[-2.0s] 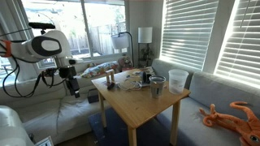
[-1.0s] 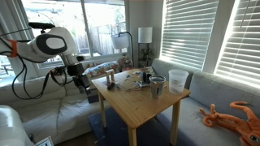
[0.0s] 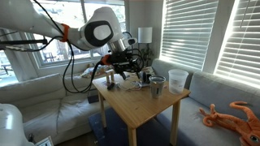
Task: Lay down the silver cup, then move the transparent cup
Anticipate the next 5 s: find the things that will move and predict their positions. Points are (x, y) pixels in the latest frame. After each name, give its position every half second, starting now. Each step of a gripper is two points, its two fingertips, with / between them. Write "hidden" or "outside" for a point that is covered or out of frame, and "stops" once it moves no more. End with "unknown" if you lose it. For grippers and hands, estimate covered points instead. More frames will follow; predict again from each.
silver cup: (157, 86) (157, 86) (157, 86) (157, 86) (157, 86) (156, 86) (153, 86) (148, 85) (135, 81) (129, 75) (131, 79)
gripper: (139, 78)/(126, 79) (142, 77)/(129, 78) (149, 73)/(136, 76) (151, 75)/(138, 78) (154, 78)/(142, 80) (153, 81)/(145, 82) (150, 82)/(149, 82) (143, 78)/(142, 78) (132, 73)/(131, 73) (129, 71)/(129, 70) (127, 72)/(127, 72)

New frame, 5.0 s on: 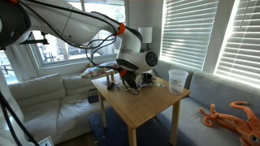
gripper: (127, 72)/(127, 72) (129, 74)/(129, 74) (130, 77)/(128, 75) (135, 83)/(129, 77) (144, 79)/(132, 75) (157, 77)/(143, 76) (164, 72)/(150, 74) (174, 70)/(160, 75) (177, 75)/(168, 79) (172, 77)/(170, 78) (169, 75)/(168, 76)

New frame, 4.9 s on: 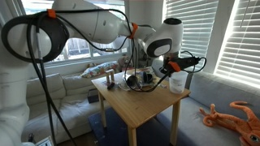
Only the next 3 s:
transparent plastic cup: (178, 81) (166, 75) (154, 78) (150, 87) (149, 89) stops
gripper: (170, 77)/(169, 77) (159, 70)/(159, 71) (145, 72)/(145, 72) (141, 81)/(140, 81) (144, 80)/(139, 81) (143, 61)/(131, 65) (140, 54)/(126, 58)

